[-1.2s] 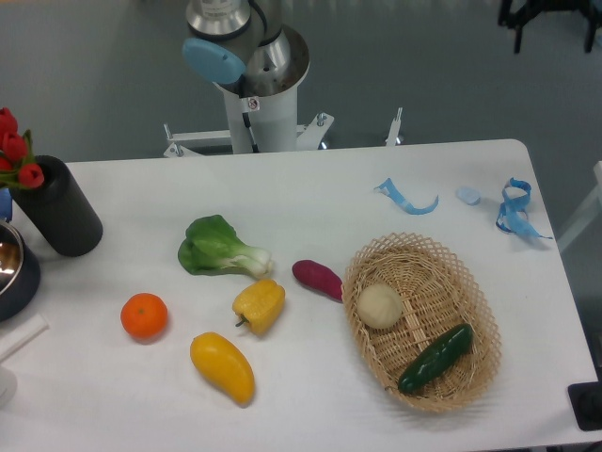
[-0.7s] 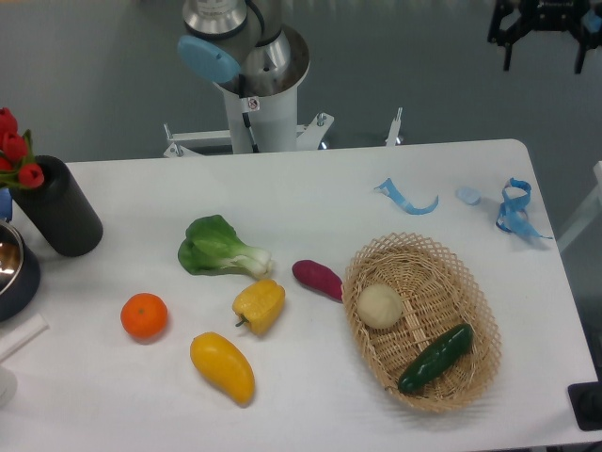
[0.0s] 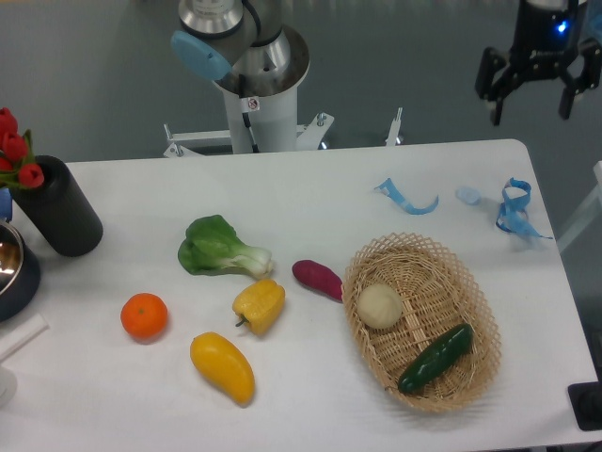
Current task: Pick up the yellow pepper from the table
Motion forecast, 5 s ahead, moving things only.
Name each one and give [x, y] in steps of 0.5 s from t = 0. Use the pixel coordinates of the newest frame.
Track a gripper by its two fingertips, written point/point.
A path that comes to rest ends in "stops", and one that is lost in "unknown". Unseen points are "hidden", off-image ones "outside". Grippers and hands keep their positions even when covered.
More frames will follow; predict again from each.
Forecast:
gripper: [559, 117]/[496, 124] [540, 141]/[480, 150] [488, 187]/[431, 196] [417, 240]/[358, 231] [342, 267]/[289, 251] [309, 301]/[260, 281] [295, 303]/[249, 281] [288, 309]/[246, 283] [283, 315]/[243, 287] [280, 318]/[240, 290] [270, 313]/[253, 301]

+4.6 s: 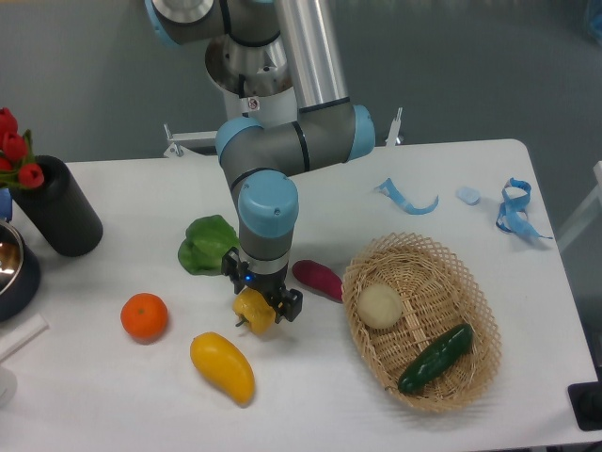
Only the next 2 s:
yellow bell pepper: [259, 306] [266, 305] [289, 295] [407, 242] [474, 195]
gripper: [280, 318]/[241, 290] [269, 313]/[254, 302] [293, 303]/[277, 294] [426, 241]/[404, 239] [494, 184]/[473, 179]

